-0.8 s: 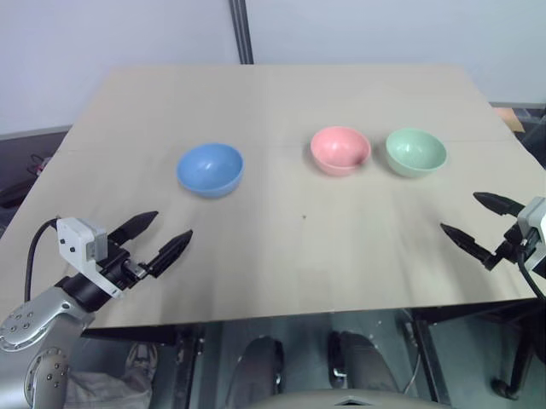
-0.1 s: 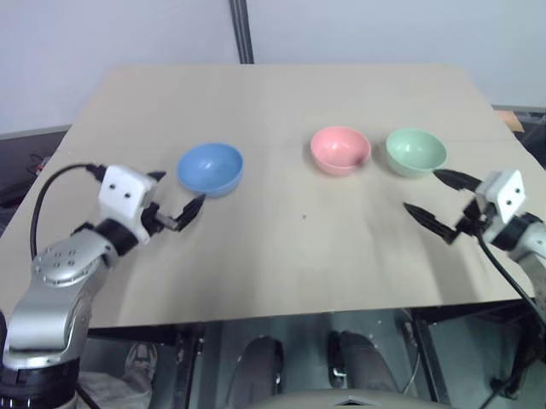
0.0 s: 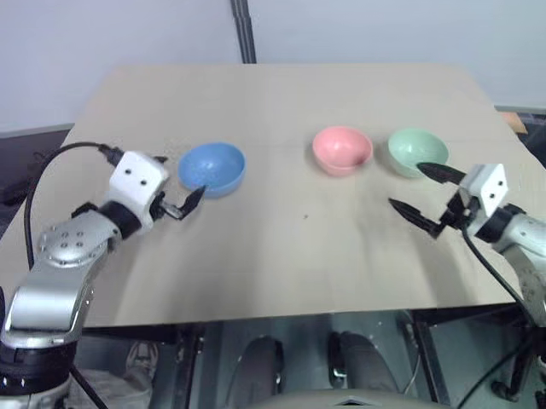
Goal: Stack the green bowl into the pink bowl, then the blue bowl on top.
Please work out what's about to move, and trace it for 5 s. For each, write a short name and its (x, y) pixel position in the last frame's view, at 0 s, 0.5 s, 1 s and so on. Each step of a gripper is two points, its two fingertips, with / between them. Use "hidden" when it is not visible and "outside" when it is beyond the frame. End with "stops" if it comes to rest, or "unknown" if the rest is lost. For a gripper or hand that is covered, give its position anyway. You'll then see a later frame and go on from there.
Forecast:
pink bowl: (342, 151) (346, 151) (347, 149) (348, 157) (339, 203) (332, 216) (329, 215) (328, 216) (328, 216) (328, 216) (334, 213)
green bowl: (418, 153) (424, 153) (421, 151) (421, 152) (417, 152) (416, 152) (413, 150) (388, 167) (358, 189) (328, 210) (337, 210)
blue bowl: (212, 170) (215, 168) (211, 169) (211, 169) (210, 169) (210, 169) (206, 170) (207, 170) (210, 169) (213, 168) (228, 158)
left gripper: (168, 158)/(206, 186) (229, 158)/(254, 190) (225, 165)/(250, 199) (216, 169)/(243, 202) (212, 168)/(241, 198) (216, 166)/(244, 195) (232, 167)/(254, 202) (226, 167)/(248, 202) (214, 168)/(238, 200) (201, 169)/(228, 199) (225, 166)/(238, 185)
right gripper: (415, 165)/(388, 199) (392, 166)/(364, 198) (359, 165)/(347, 184) (339, 178)/(335, 188) (331, 232)/(330, 242) (345, 155)/(332, 187) (393, 148)/(377, 168) (386, 159)/(370, 176) (362, 166)/(348, 188) (339, 174)/(326, 200) (356, 166)/(336, 199)

